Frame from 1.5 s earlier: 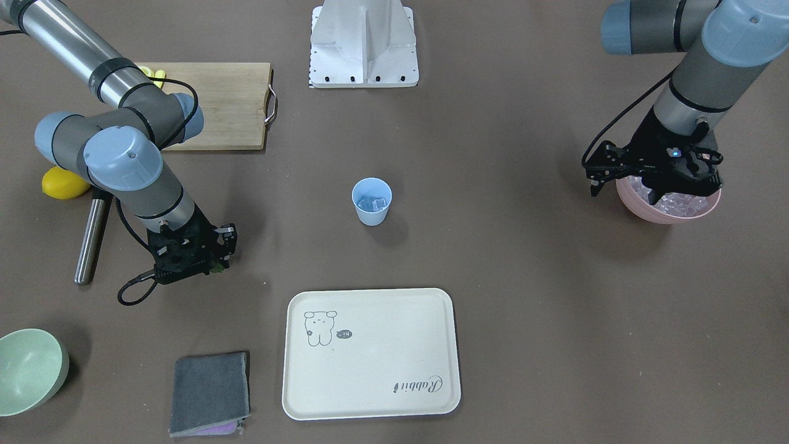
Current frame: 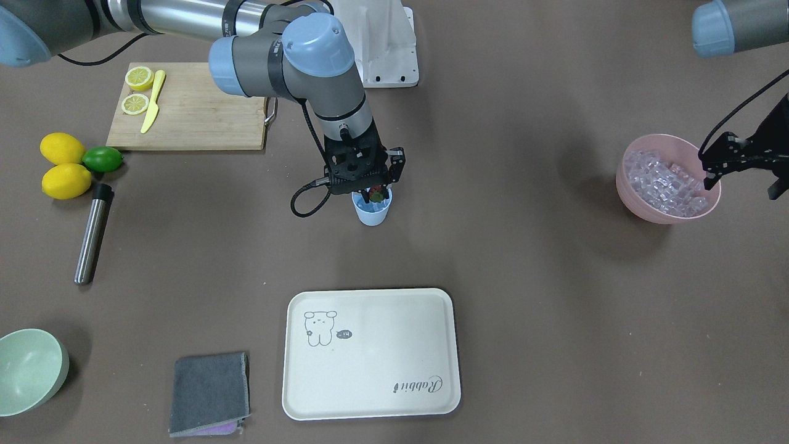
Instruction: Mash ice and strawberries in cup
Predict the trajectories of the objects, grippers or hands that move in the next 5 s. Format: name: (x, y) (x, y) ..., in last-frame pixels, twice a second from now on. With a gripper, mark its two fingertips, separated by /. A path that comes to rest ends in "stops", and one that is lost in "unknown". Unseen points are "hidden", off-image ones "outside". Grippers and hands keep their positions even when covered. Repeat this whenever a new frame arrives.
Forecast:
steel muddler with black tip: (94, 234) (94, 234) (94, 234) (94, 234) (94, 234) (94, 234) (94, 234) (96, 234) (106, 230) (200, 194) (290, 163)
robot's left gripper: (769, 194)/(709, 186) (767, 195)/(707, 186) (776, 195)/(716, 187) outside/(772, 178) outside/(788, 163) outside outside stops
robot's right gripper: (389, 197)/(372, 201) (385, 195)/(367, 199) (376, 191)/(330, 198) (250, 196)/(199, 204) (144, 217)/(93, 222) (116, 241)/(68, 244) (105, 255)/(71, 256) (101, 257)/(81, 257) (108, 256)/(94, 258) (203, 222)/(188, 229) (315, 165)/(300, 177)

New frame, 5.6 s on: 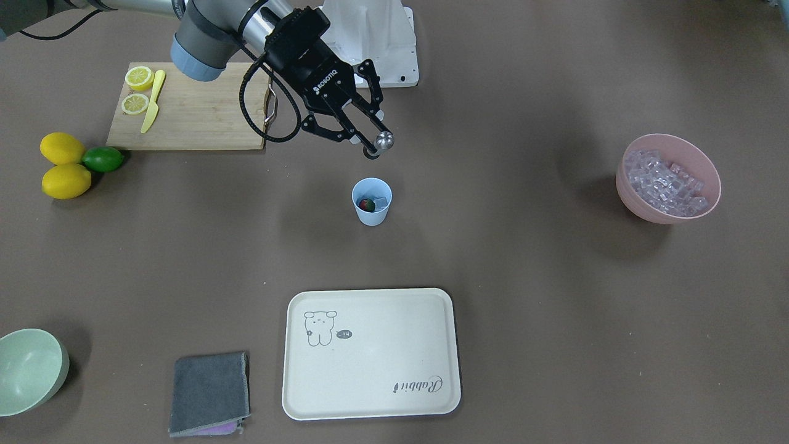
steel muddler with black tip: (377, 147) (376, 172) (375, 195) (373, 198) (371, 201) (374, 201) (376, 201) (377, 200) (370, 196) (363, 192) (312, 194)
robot's right gripper: (393, 143)/(380, 155) (396, 184)/(383, 196) (390, 187)/(378, 198) (384, 189)/(372, 201) (385, 199)/(373, 209) (396, 193)/(384, 204) (396, 196)/(383, 207) (396, 200)/(384, 211) (396, 202)/(384, 212) (399, 183)/(386, 195) (324, 205)/(310, 215)

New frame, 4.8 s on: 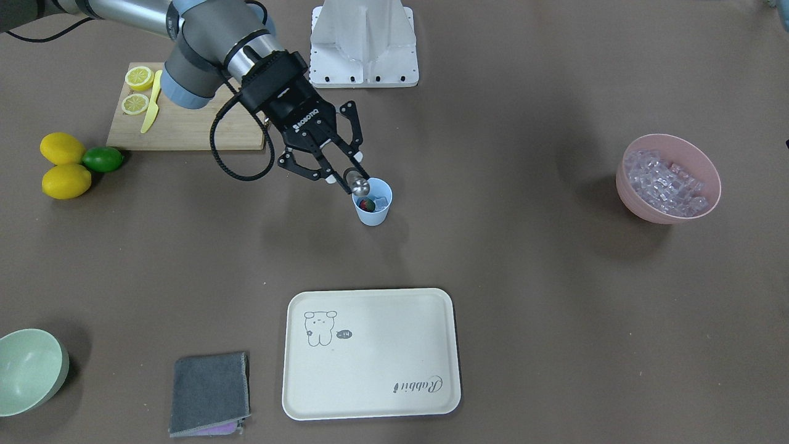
steel muddler with black tip: (359, 190) (256, 200) (161, 210) (137, 222) (113, 234) (98, 243) (99, 245) stops
robot's right gripper: (371, 184)/(357, 196) (253, 223)/(237, 231) (166, 233)/(150, 234) (135, 246)/(120, 246) (106, 263)/(91, 263) (105, 268)/(90, 268) (104, 270)/(90, 269) (115, 272)/(78, 272) (64, 267)/(10, 267) outside outside

